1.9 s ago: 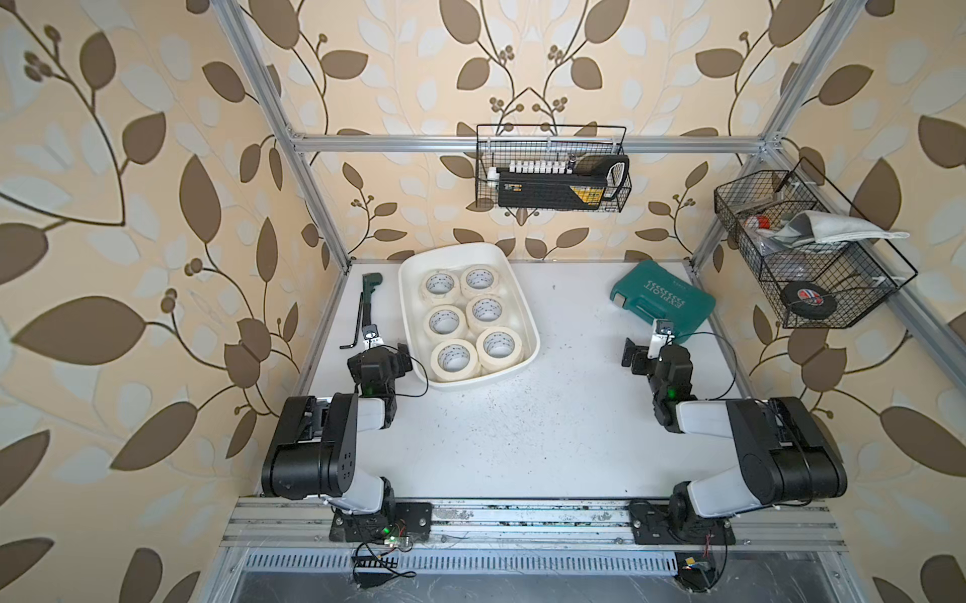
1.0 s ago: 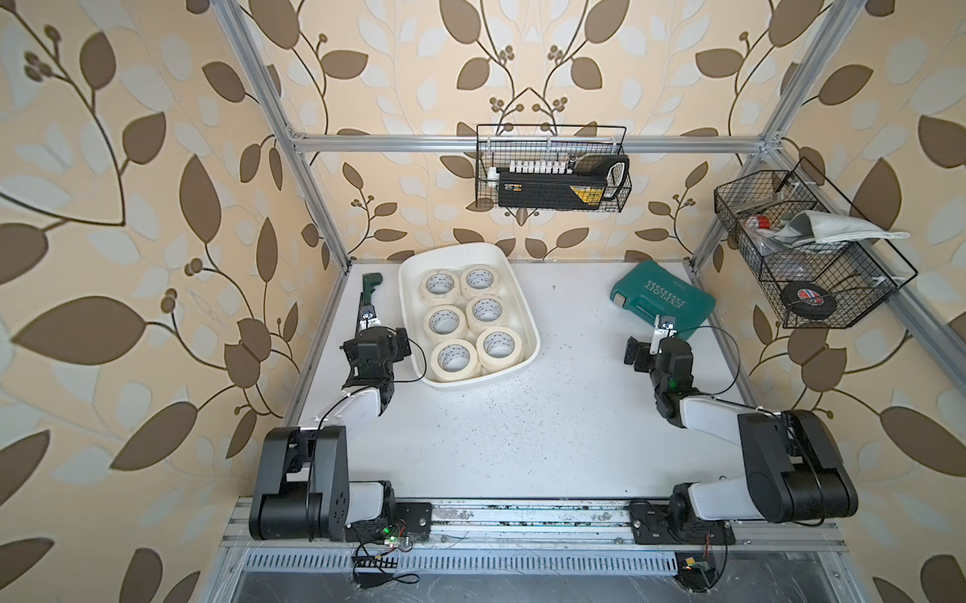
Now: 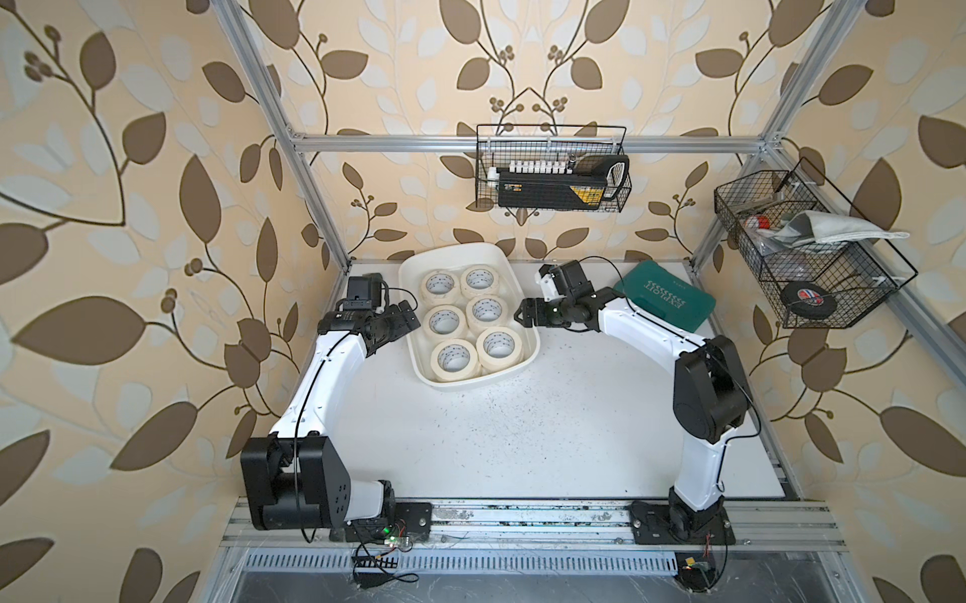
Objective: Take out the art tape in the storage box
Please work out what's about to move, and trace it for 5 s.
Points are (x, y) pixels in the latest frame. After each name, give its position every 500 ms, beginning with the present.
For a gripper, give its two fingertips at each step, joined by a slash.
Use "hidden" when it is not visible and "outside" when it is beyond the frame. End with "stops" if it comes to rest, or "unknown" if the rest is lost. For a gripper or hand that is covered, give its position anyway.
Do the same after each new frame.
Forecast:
white plastic storage box: (468, 314) (468, 314) (468, 314) (477, 317) (512, 315) (525, 314) stops
cream masking tape roll: (486, 312) (486, 312) (486, 312) (495, 317) (530, 317) (543, 315) (543, 315) (543, 315) (543, 315) (543, 315) (549, 304)
cream masking tape roll: (478, 280) (478, 280) (478, 280) (491, 283) (527, 283) (540, 283) stops
cream masking tape roll: (439, 285) (439, 285) (439, 285) (450, 285) (486, 283) (500, 282) stops
cream masking tape roll: (444, 324) (444, 324) (444, 324) (450, 324) (485, 321) (498, 320) stops
cream masking tape roll: (454, 359) (454, 359) (454, 359) (456, 362) (489, 359) (501, 357) stops
cream masking tape roll: (500, 347) (500, 347) (500, 347) (503, 353) (536, 353) (549, 353) stops
robot's left gripper: (379, 339)/(413, 319) (391, 347)/(423, 328) (391, 343)/(423, 324) (399, 339)/(433, 320) (425, 342)/(459, 328) (433, 342)/(466, 328) (436, 338)/(468, 324) (438, 336)/(470, 321) stops
robot's right gripper: (517, 317)/(542, 317) (513, 308)/(534, 308) (521, 302)/(524, 302) (532, 309)/(534, 309) (567, 312)/(569, 313) (579, 313)/(584, 313) (574, 289)/(593, 293) (554, 310)/(574, 311) (551, 314)/(572, 317) (555, 318)/(564, 319) (565, 306)/(570, 307)

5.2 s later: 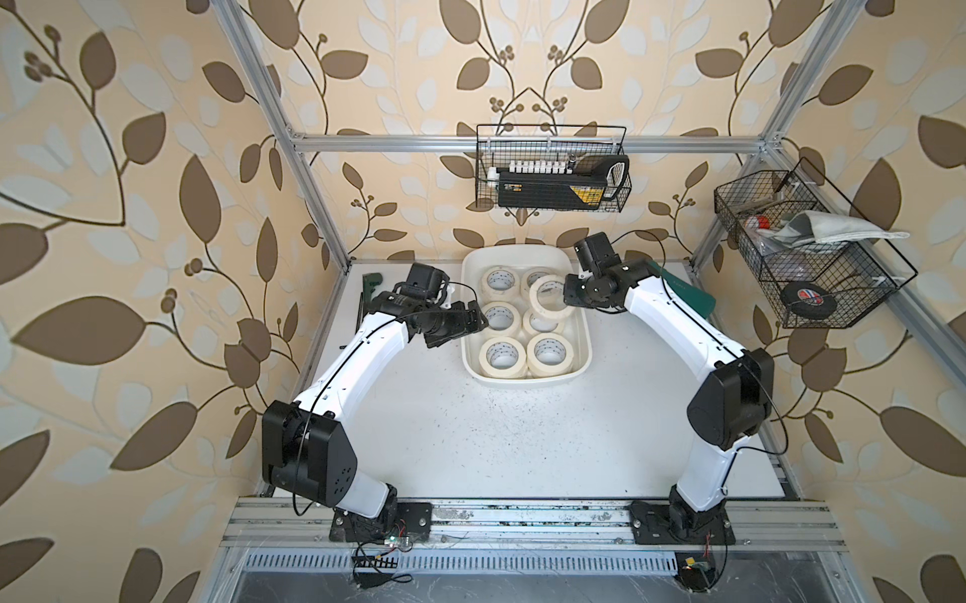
cream masking tape roll: (552, 297) (551, 339) (552, 348) (548, 345) (535, 331) (485, 280) (428, 290) (435, 300) stops
robot's left gripper: (454, 336)/(486, 324) (505, 339)/(539, 348) (518, 341)/(548, 354) (531, 340)/(539, 344) (524, 325)/(531, 328) (457, 269)/(465, 270) (408, 293)/(415, 292) (419, 301)/(425, 299) (419, 301)/(426, 299) (422, 313)/(437, 307) (412, 292)/(435, 282)
robot's right gripper: (569, 297)/(575, 298) (569, 342)/(575, 342) (570, 348)/(576, 348) (570, 348)/(576, 348) (557, 336)/(582, 336) (561, 328)/(586, 327) (564, 330)/(589, 332) (562, 321)/(586, 323) (557, 312)/(580, 314) (557, 298)/(574, 302) (551, 287)/(567, 293)

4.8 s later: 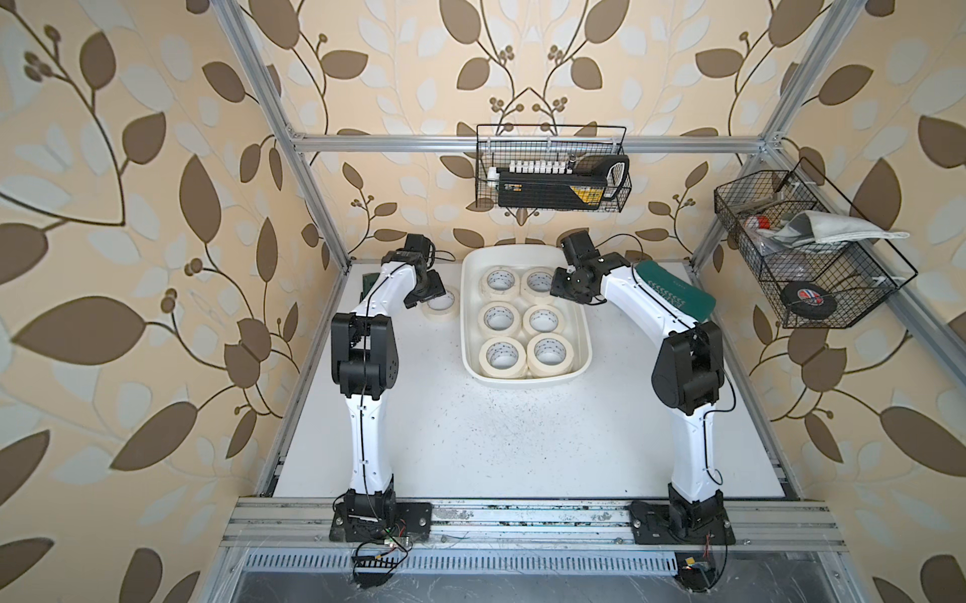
cream masking tape roll: (540, 283) (540, 283) (540, 283) (540, 283) (537, 285) (523, 292) (516, 300) (510, 324) (509, 326) (507, 329) (504, 308)
robot's left gripper: (418, 302)/(439, 294) (407, 301)/(432, 292) (402, 302)/(432, 290) (394, 291)/(428, 277) (402, 302)/(436, 287) (416, 305)/(447, 289) (448, 310)/(485, 303) (470, 311)/(507, 311) (481, 317)/(501, 318) (489, 324)/(497, 324) (481, 305)/(489, 306)
robot's right gripper: (554, 289)/(570, 294) (547, 285)/(562, 292) (549, 284)/(562, 291) (547, 287)/(558, 295) (550, 291)/(555, 294) (535, 290)/(541, 291) (532, 296)/(539, 296) (525, 318)/(532, 318) (524, 319)/(531, 318) (521, 324)/(538, 322) (545, 310)/(566, 311)

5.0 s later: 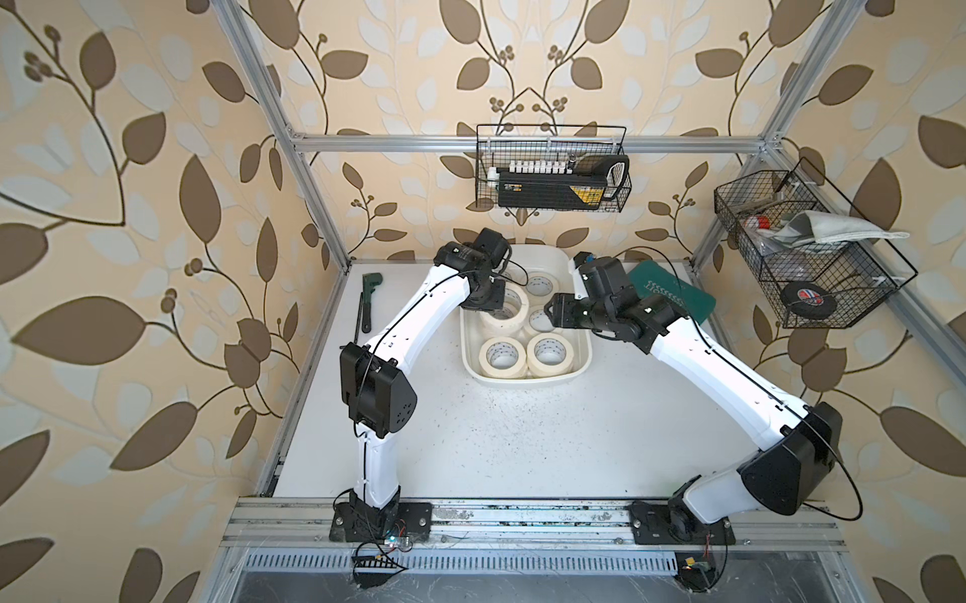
cream masking tape roll: (504, 308) (429, 280) (398, 297) (399, 300) (400, 303) (400, 303) (400, 303) (400, 303) hidden hidden hidden
robot's left gripper: (481, 305)/(489, 306) (408, 286)/(415, 284) (380, 305)/(386, 302) (384, 310)/(389, 307) (386, 313)/(392, 310) (383, 316)/(392, 311) (371, 306)/(389, 296) (366, 328)/(390, 313) (382, 325)/(415, 310) stops
robot's right gripper: (545, 310)/(566, 311) (558, 305)/(578, 309) (557, 313)/(577, 317) (557, 318)/(577, 322) (557, 319)/(577, 323) (556, 321)/(576, 324) (543, 309)/(562, 313) (521, 292)/(539, 296) (511, 292)/(528, 297) (505, 287)/(520, 294) (507, 282)/(519, 289)

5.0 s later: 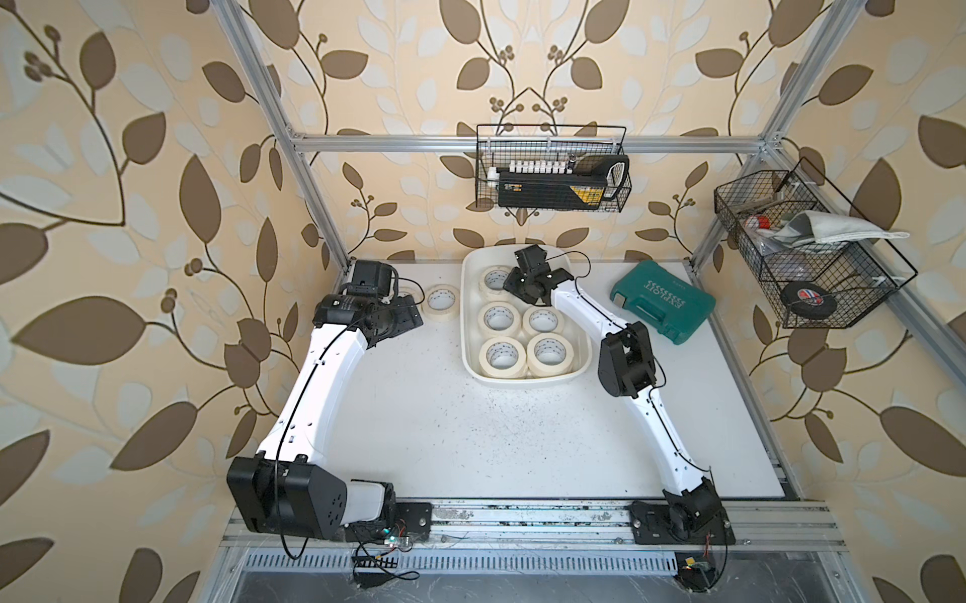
cream masking tape roll: (498, 282) (510, 279) (521, 276) (533, 273) (551, 308) (557, 341) (553, 345) (550, 346) (531, 335) (454, 321) (413, 325)
robot's left gripper: (380, 332)/(414, 317) (379, 332)/(414, 317) (384, 330)/(419, 316) (413, 321)/(449, 312) (461, 320)/(497, 317) (507, 322)/(541, 324) (524, 331)/(550, 333) (532, 335)/(540, 337) (508, 327)/(516, 328) (428, 311)/(435, 309) (387, 337)/(393, 334)
robot's right gripper: (507, 282)/(519, 289) (516, 283)/(521, 286) (526, 283)/(531, 285) (548, 272)/(553, 273) (568, 302)/(574, 303) (577, 334)/(583, 334) (573, 337)/(579, 337) (568, 337)/(576, 336) (568, 324)/(588, 324) (560, 325)/(581, 325) (553, 329)/(573, 329)

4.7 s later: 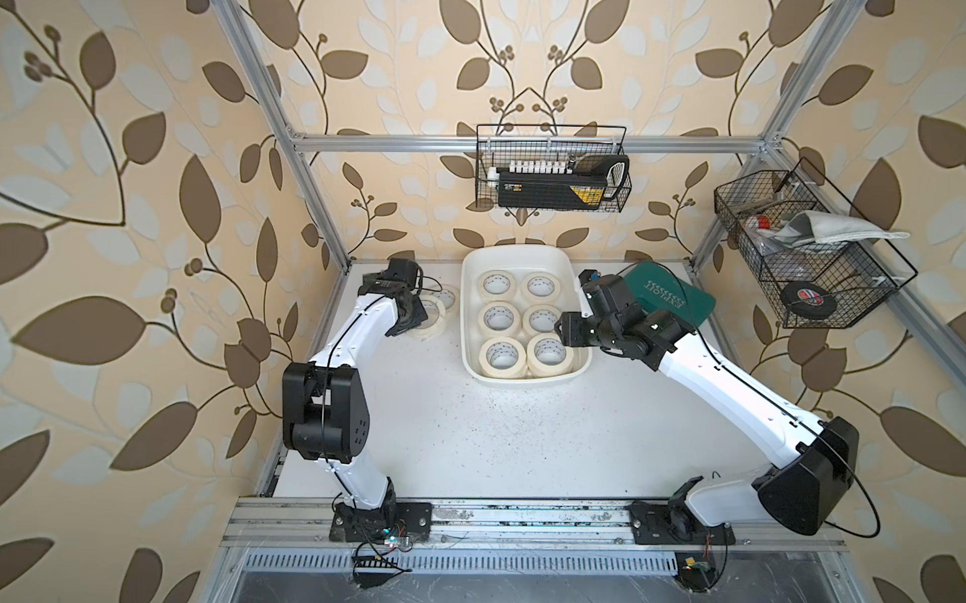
cream masking tape roll: (423, 315) (406, 331) (393, 344) stops
robot's left gripper: (404, 324)/(411, 322) (380, 348)/(386, 344) (377, 359)/(382, 355) (372, 361)/(388, 349) (387, 331)/(413, 315) (416, 323)/(445, 307) (416, 327)/(447, 311) (407, 330)/(439, 316) (410, 331)/(442, 316) (422, 329)/(455, 315) (454, 321)/(488, 314)
robot's right gripper: (556, 328)/(576, 327) (552, 329)/(572, 329) (549, 327)/(569, 327) (547, 328)/(567, 327) (541, 325)/(561, 324) (525, 316)/(544, 316) (512, 311)/(530, 310) (504, 311)/(519, 310) (511, 314)/(517, 314) (521, 301)/(527, 301) (523, 313)/(529, 312)

